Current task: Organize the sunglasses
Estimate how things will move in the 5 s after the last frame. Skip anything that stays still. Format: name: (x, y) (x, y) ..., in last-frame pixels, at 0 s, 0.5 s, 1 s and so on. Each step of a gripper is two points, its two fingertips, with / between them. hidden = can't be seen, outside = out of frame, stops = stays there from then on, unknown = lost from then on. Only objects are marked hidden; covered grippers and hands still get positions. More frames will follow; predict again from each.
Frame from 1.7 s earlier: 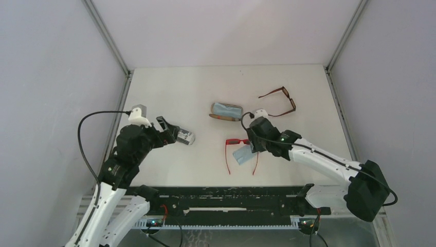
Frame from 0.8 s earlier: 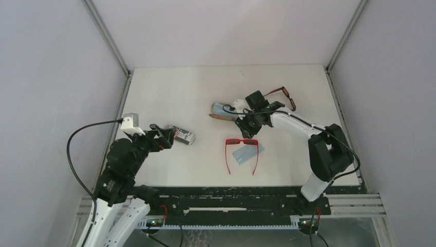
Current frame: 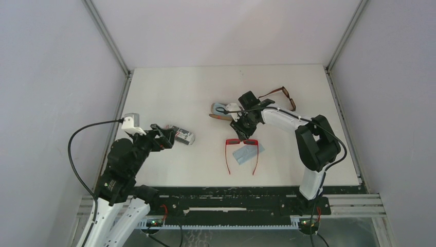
red sunglasses: (242, 151) (241, 151) (241, 150) (238, 148) (236, 145) (230, 143) (229, 142) (238, 132) (248, 119) (246, 120) (238, 129)
left gripper: (153, 126)/(173, 130) (154, 126)/(174, 131) (155, 126)/(174, 131) (157, 124)/(175, 131) (171, 117)/(185, 130) (194, 119)/(201, 135) (213, 122)/(215, 139) (218, 124)/(219, 140) (219, 126)/(219, 142) (222, 124)/(222, 139) (228, 118)/(228, 133)
right gripper: (239, 137)/(246, 140) (240, 139)/(245, 142) (241, 139)/(244, 141) (242, 139)/(244, 141) (241, 135)/(244, 138) (236, 134)/(239, 137) (234, 134)/(236, 138) (242, 127)/(244, 131) (255, 117)/(255, 121) (253, 119)/(252, 122) (242, 127)/(242, 130)

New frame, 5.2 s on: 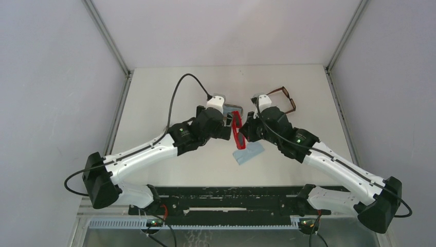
red sunglasses: (238, 130) (264, 123) (266, 128) (259, 131) (258, 132) (262, 133) (269, 134) (273, 134) stops
left gripper: (230, 117)/(230, 132) (225, 103)/(228, 119) (223, 106)/(228, 121) (245, 113)/(245, 131) (242, 111)/(244, 129) (236, 111)/(238, 126) (228, 111)/(231, 122) (225, 110)/(227, 119) (224, 110)/(225, 119) (223, 112)/(222, 120) (224, 113)/(220, 119)
right gripper: (240, 128)/(240, 132) (265, 122)/(265, 126) (268, 127)/(267, 131) (261, 130)/(261, 134) (260, 131)/(260, 135) (264, 132)/(264, 135) (271, 133)/(271, 136) (275, 134)/(274, 137) stops

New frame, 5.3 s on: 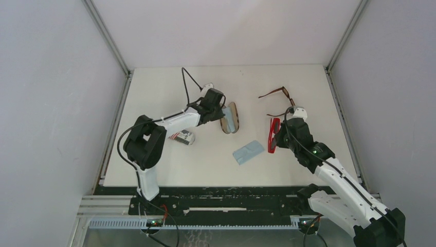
red sunglasses: (274, 135) (270, 137) (261, 143) (251, 147) (249, 145) (251, 144) (254, 148) stops
brown glasses case with blue lining: (229, 118) (216, 128) (207, 141) (208, 147) (208, 148) (208, 149) (206, 150) stops
left gripper: (224, 114)/(219, 118) (213, 123)/(207, 124) (209, 137)/(203, 137) (212, 145)/(206, 144) (213, 146)/(207, 145) (213, 147)/(206, 145) (211, 149)/(205, 147) stops
right gripper: (276, 134)/(275, 138) (271, 136)/(271, 140) (263, 142)/(263, 145) (253, 145)/(253, 148) (251, 143)/(251, 146) (251, 143)/(253, 145) (251, 147)/(256, 147) (248, 148)/(258, 146) (240, 148)/(247, 149) (227, 147)/(231, 151) (215, 146)/(219, 150)

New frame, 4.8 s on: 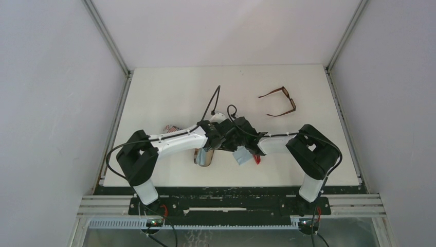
brown glasses case with blue lining: (204, 151) (204, 152) (204, 153) (206, 154) (206, 154) (209, 154) (212, 152) stops
left gripper: (210, 149)/(204, 148) (210, 149)/(204, 148) (210, 149)/(203, 149) (207, 149)/(202, 150) (203, 140)/(202, 151) (205, 137)/(203, 151) stops
right gripper: (217, 146)/(221, 150) (213, 146)/(217, 150) (212, 147)/(216, 151) (213, 147)/(216, 151) (214, 147)/(217, 151) (217, 148)/(219, 151) (221, 146)/(224, 150) (221, 145)/(223, 149) (220, 147)/(223, 150) (220, 147)/(223, 149) (226, 142)/(230, 145)

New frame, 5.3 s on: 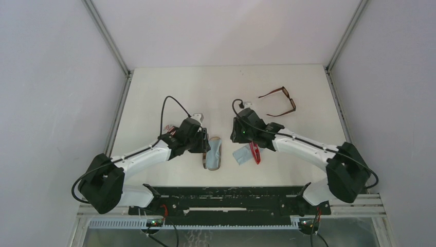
red sunglasses: (255, 149) (255, 149) (255, 149) (255, 149) (256, 144) (240, 145) (223, 147) (219, 150) (216, 151) stops
right gripper: (231, 139)/(236, 142) (248, 145)/(255, 147) (253, 147)/(258, 148) (254, 147)/(258, 148) (256, 143)/(259, 145) (241, 143)/(243, 146) (224, 145)/(225, 147) (220, 148)/(222, 151) stops

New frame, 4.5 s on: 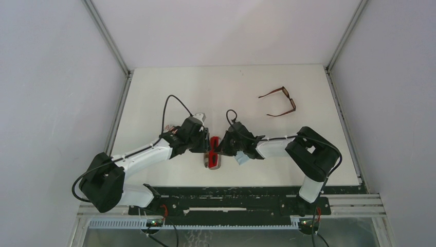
right gripper: (215, 149)/(217, 152) (218, 150)/(221, 153) (221, 147)/(224, 150) (220, 147)/(223, 151) (219, 148)/(222, 151) (218, 149)/(221, 152) (219, 149)/(221, 153) (220, 149)/(222, 152) (226, 147)/(229, 150) (227, 148)/(230, 151) (223, 151)/(226, 154)

